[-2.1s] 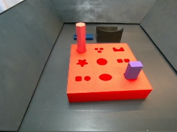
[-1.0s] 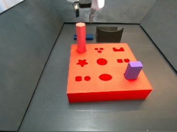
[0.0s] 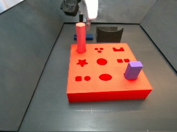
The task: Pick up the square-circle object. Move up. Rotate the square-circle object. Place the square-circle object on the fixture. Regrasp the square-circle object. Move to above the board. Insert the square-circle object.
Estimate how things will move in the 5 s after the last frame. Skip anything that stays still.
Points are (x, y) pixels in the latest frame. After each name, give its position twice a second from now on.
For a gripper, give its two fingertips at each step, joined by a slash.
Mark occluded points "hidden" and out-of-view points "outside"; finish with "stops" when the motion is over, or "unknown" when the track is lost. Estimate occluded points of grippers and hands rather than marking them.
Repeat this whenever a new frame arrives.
blue square-circle peg: (84, 37) (84, 37) (84, 37) (84, 37) (84, 37) (84, 37) (84, 35) (83, 29) (79, 18) (78, 15) (79, 16)
gripper: (88, 30)/(82, 23) (86, 33)/(83, 25) (86, 38)/(84, 31) (85, 42)/(84, 34) (85, 40)/(84, 36) (85, 40)/(84, 37) (84, 39)/(84, 36) (85, 32)/(84, 29) (80, 19)/(80, 17) (79, 18)/(80, 16) (78, 18)/(81, 16)

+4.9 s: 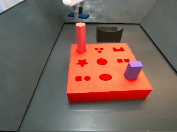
blue square-circle peg: (79, 16) (79, 16) (79, 16) (79, 16) (79, 18) (79, 28) (79, 34) stops
gripper: (78, 18)/(81, 16) (77, 18)/(82, 16) (76, 17)/(83, 17) (76, 17)/(83, 17) (76, 20)/(83, 20) (76, 28)/(83, 28) (76, 33)/(83, 33) (72, 29)/(87, 30) (72, 20)/(87, 21) (71, 17)/(87, 16) (72, 19)/(86, 17)

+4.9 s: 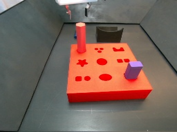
gripper: (72, 19)/(86, 17) (73, 20)/(84, 16) (76, 21)/(82, 15) (79, 21)/(79, 15) (82, 21)/(77, 15) (84, 21)/(74, 16) (86, 20)/(72, 16) (87, 19)/(71, 17) (87, 21)/(71, 20) (86, 28)/(71, 27) (86, 34)/(72, 33)

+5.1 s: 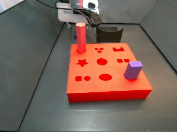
blue square-circle peg: (79, 35) (79, 35) (79, 35) (79, 35) (79, 35) (79, 35) (79, 35) (79, 35) (79, 31) (78, 23) (78, 13)
gripper: (87, 35)/(72, 33) (87, 35)/(72, 34) (87, 35)/(72, 34) (87, 35)/(72, 34) (87, 35)/(72, 34) (87, 35)/(72, 34) (87, 35)/(72, 34) (87, 35)/(72, 34) (83, 32)/(76, 32) (83, 24)/(76, 24) (83, 15)/(76, 15)

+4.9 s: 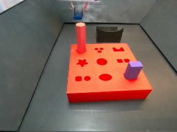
blue square-circle peg: (78, 15) (77, 5) (82, 0) hidden hidden (106, 1) (110, 2) (112, 3) (111, 12) (110, 25) (110, 31)
gripper: (83, 17)/(76, 16) (83, 6)/(75, 5) outside outside outside (109, 2)/(100, 2) (115, 3)/(107, 4) (117, 3)/(109, 4) (116, 14)/(107, 14) (115, 27)/(107, 27) (119, 32)/(103, 32)

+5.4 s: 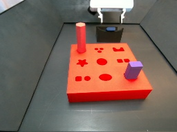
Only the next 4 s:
gripper: (121, 23)/(104, 23) (124, 11)/(105, 11) (128, 1)/outside (127, 1)/outside (126, 1)/outside outside outside outside (121, 4)/(102, 3)

